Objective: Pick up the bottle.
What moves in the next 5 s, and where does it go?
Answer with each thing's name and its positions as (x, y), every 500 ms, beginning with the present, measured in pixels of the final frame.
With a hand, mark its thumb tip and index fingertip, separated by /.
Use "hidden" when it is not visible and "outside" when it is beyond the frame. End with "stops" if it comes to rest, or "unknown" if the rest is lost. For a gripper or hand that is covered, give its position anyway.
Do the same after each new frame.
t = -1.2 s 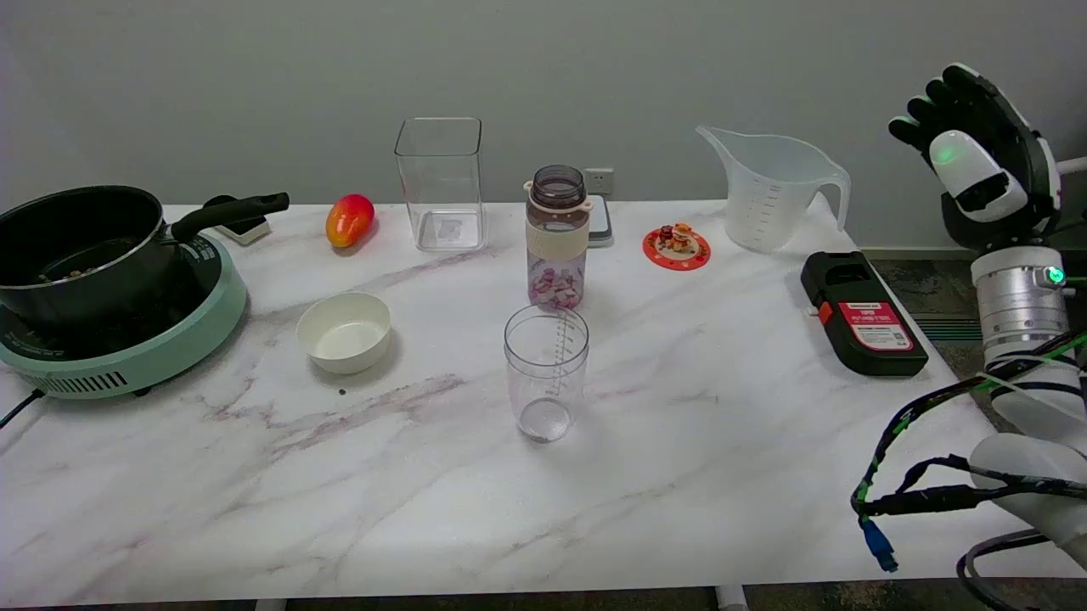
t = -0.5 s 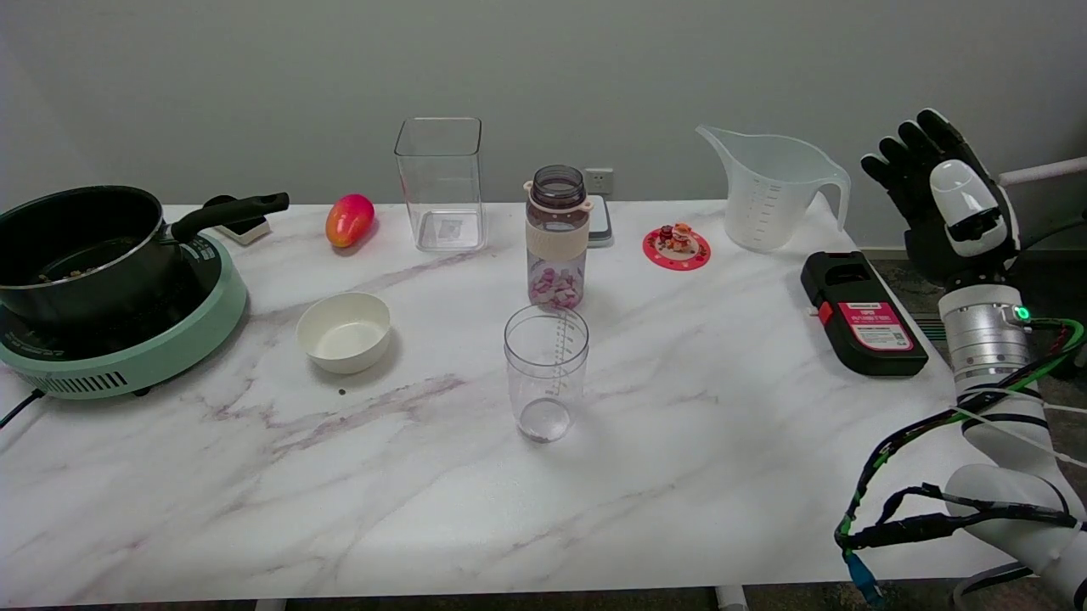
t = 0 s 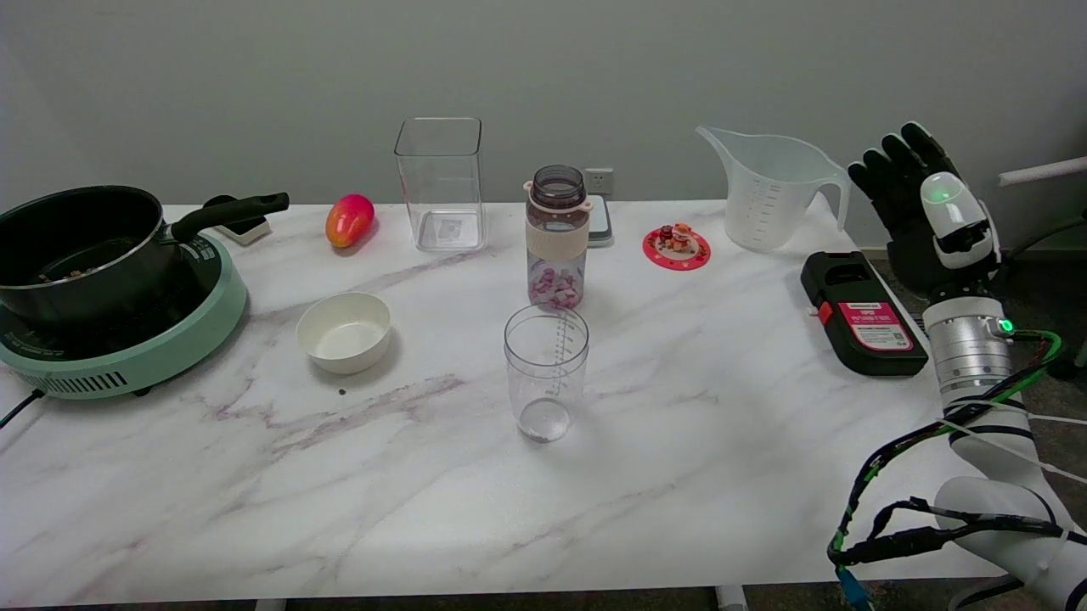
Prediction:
five-fingered robot hand: (934, 178)/(910, 126) (932, 178)/(888, 126) (857, 201)/(826, 123) (781, 223)/(765, 121) (713, 243)/(708, 120) (679, 252)/(672, 129) (645, 261)/(636, 137) (616, 272)/(607, 154) (594, 284)/(589, 178) (575, 293)/(578, 191) (563, 296)/(572, 198)

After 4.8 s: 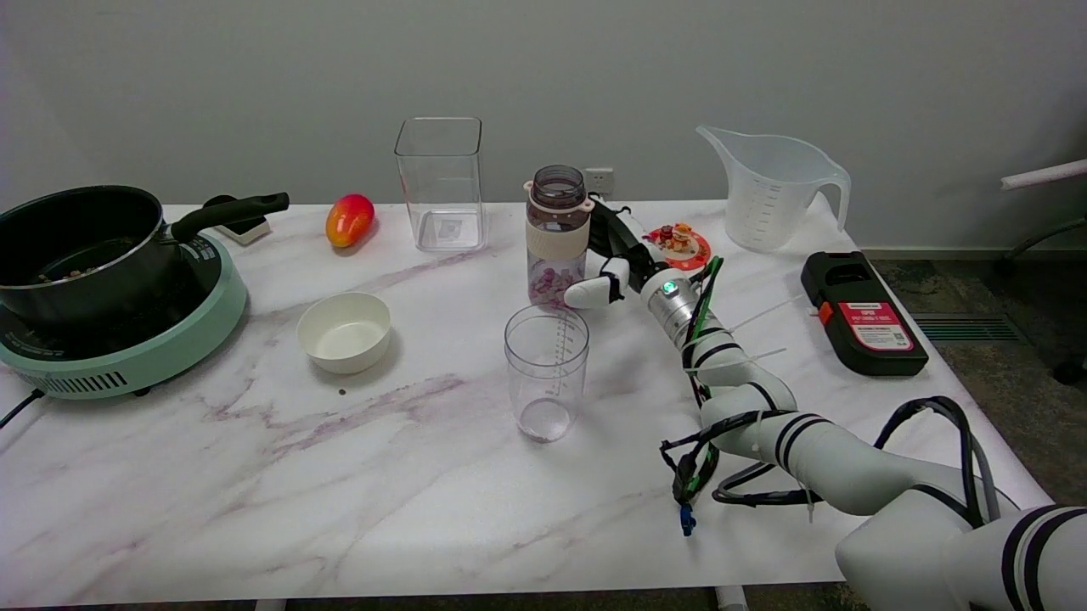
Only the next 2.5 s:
five-fingered robot hand: (567, 297)/(574, 197) (555, 294)/(570, 200) (547, 281)/(565, 200) (544, 274)/(561, 200) (543, 270)/(562, 204) (542, 255)/(558, 203)

